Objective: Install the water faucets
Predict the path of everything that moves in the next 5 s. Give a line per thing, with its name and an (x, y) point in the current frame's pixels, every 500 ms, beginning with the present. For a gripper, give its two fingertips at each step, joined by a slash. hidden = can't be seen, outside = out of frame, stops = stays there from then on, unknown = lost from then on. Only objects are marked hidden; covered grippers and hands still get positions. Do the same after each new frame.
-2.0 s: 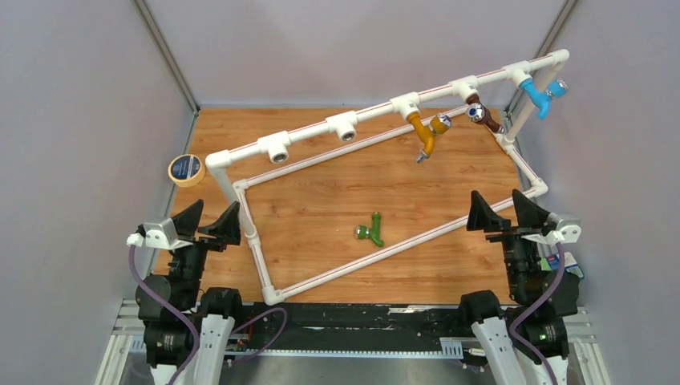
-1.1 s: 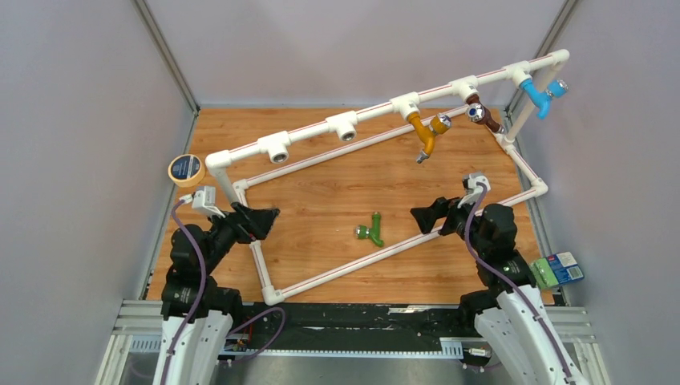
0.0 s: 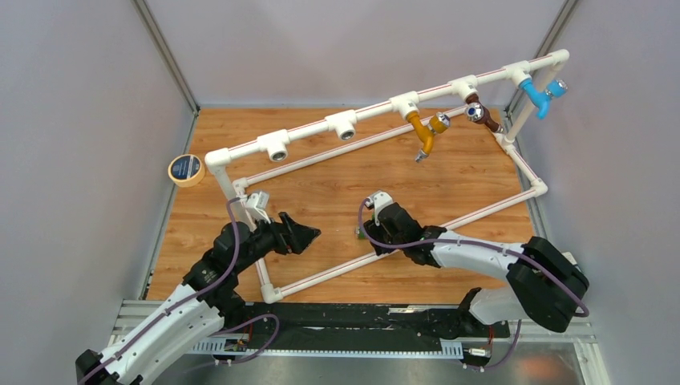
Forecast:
green faucet: (371, 231) (369, 229) (361, 221) (347, 208) (341, 212) (340, 209) (339, 209) (333, 211) (330, 213) (326, 214) (323, 216)
robot's left gripper: (300, 228)/(319, 230) (308, 232)/(327, 232) (315, 227)/(332, 224) (325, 221)/(339, 217) (329, 213)/(339, 208) (330, 220)/(340, 215) (331, 217)/(337, 213) (326, 221)/(330, 213) (327, 223)/(331, 214) (326, 223)/(329, 214) (321, 223)/(324, 214)
robot's right gripper: (371, 242)/(383, 235) (370, 240)/(374, 237) (363, 230)/(368, 227) (350, 223)/(354, 218) (347, 228)/(350, 223) (344, 225)/(347, 219) (342, 224)/(351, 212) (340, 229)/(355, 207) (333, 230)/(346, 208) (329, 219)/(337, 205) (328, 216)/(331, 211)

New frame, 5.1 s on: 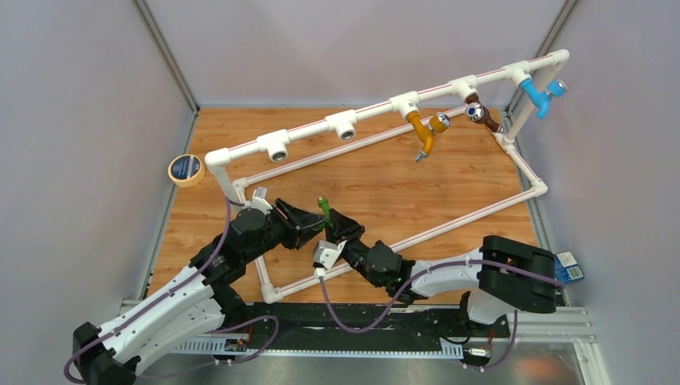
green faucet: (322, 217) (339, 208) (349, 212) (345, 205) (342, 200) (344, 192) (317, 188) (285, 187) (278, 188) (279, 187) (282, 184)
robot's left gripper: (320, 224)/(323, 215) (281, 205)/(294, 200) (223, 196)/(248, 202) (211, 192)/(247, 191) (198, 178)/(230, 170) (226, 172)/(235, 172) stops
robot's right gripper: (327, 217)/(330, 212) (338, 215)/(343, 209) (344, 214)/(350, 208) (340, 211)/(345, 204) (340, 205)/(345, 198) (345, 196)/(350, 189) (319, 191)/(323, 186) (289, 183)/(291, 179) (284, 184)/(284, 180) (289, 183)/(289, 178) (291, 180)/(291, 175)

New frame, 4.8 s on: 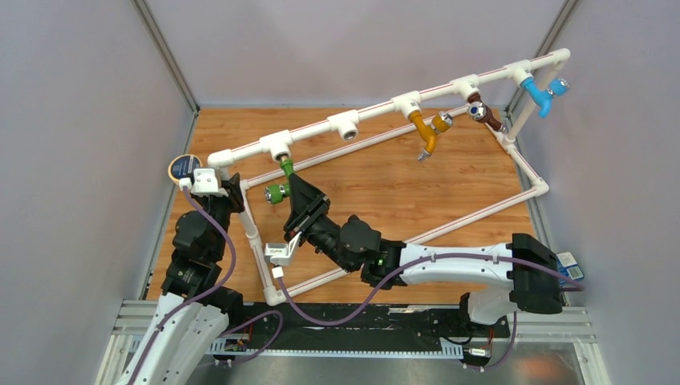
green faucet: (284, 185) (280, 183) (278, 182) (281, 181) (279, 178) (282, 175) (296, 173) (294, 174) (292, 175) (292, 177) (285, 178)
robot's right gripper: (291, 181)/(291, 176) (286, 180)/(285, 175) (284, 178)/(283, 173) (289, 177)/(288, 172) (286, 174)/(285, 169) (283, 171)/(286, 165) (301, 171)/(306, 165) (304, 169)/(307, 163) (307, 170)/(308, 164) (307, 173)/(307, 167) (300, 175)/(300, 169)

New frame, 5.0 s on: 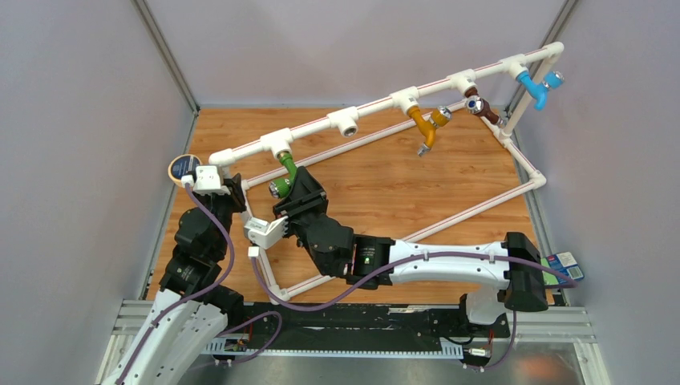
robot's right gripper: (300, 175)/(300, 169) (286, 177)/(287, 171) (294, 178)/(296, 172) (298, 177)/(298, 172) (299, 174)/(296, 170) (292, 174)/(289, 170) (288, 175)/(286, 170) (296, 174)/(295, 169) (296, 173)/(295, 167) (296, 170)/(295, 164) (298, 167)/(294, 163)

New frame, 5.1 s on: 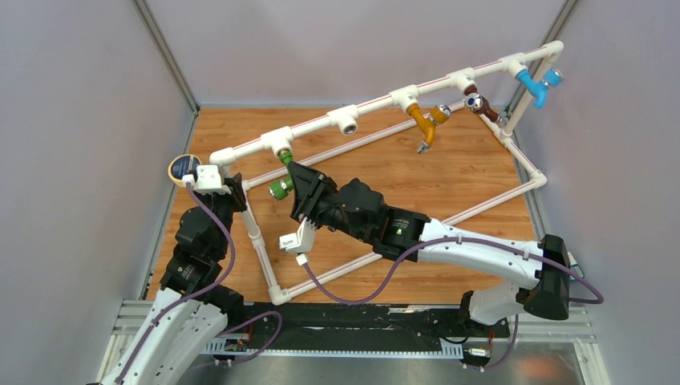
green faucet: (286, 179) (279, 179) (284, 180) (302, 175) (307, 176) (323, 196) (314, 221) (314, 229) (316, 235) (312, 220) (311, 216)
robot's left gripper: (231, 175)/(240, 174) (231, 174)/(241, 174) (232, 175)/(242, 175) (231, 176)/(241, 175) (232, 177)/(242, 177) (223, 185)/(255, 190) (254, 214)/(277, 246) (294, 216)/(302, 251) (304, 234)/(304, 235) (297, 218)/(300, 225) (299, 217)/(302, 224)
robot's right gripper: (297, 167)/(293, 163) (290, 169)/(286, 165) (292, 169)/(290, 164) (313, 149)/(312, 144) (319, 160)/(319, 154) (323, 195)/(324, 188) (313, 231)/(313, 223) (312, 241)/(310, 234) (314, 245)/(312, 238) (320, 237)/(319, 213) (315, 229)/(314, 205)

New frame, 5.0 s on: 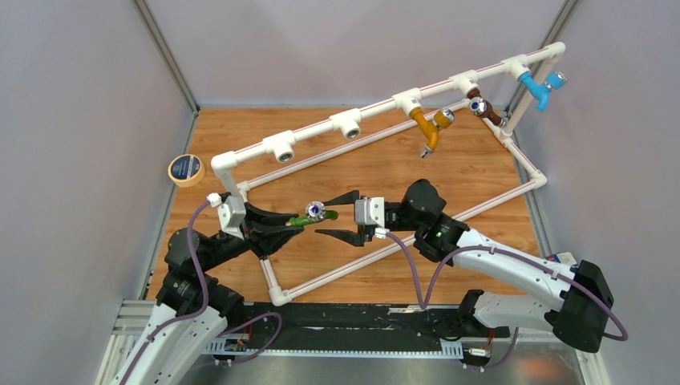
green faucet: (311, 216) (314, 221) (315, 222) (315, 222) (314, 224) (313, 224) (313, 224) (319, 217) (334, 192) (347, 169) (351, 165)
robot's left gripper: (299, 217)/(302, 224) (301, 221)/(304, 229) (302, 222)/(304, 230) (303, 222)/(305, 230) (300, 222)/(302, 231) (300, 222)/(302, 231) (300, 222)/(303, 231) (299, 217)/(303, 229) (226, 184)/(252, 197) (201, 191)/(236, 188) (210, 179)/(244, 176)
robot's right gripper: (315, 229)/(315, 205) (310, 233)/(308, 213) (308, 230)/(305, 218) (309, 229)/(306, 217) (308, 233)/(305, 217) (309, 235)/(305, 218) (307, 235)/(303, 220) (306, 231)/(303, 220) (328, 193)/(331, 183) (352, 160)/(355, 153) (356, 158)/(357, 152)

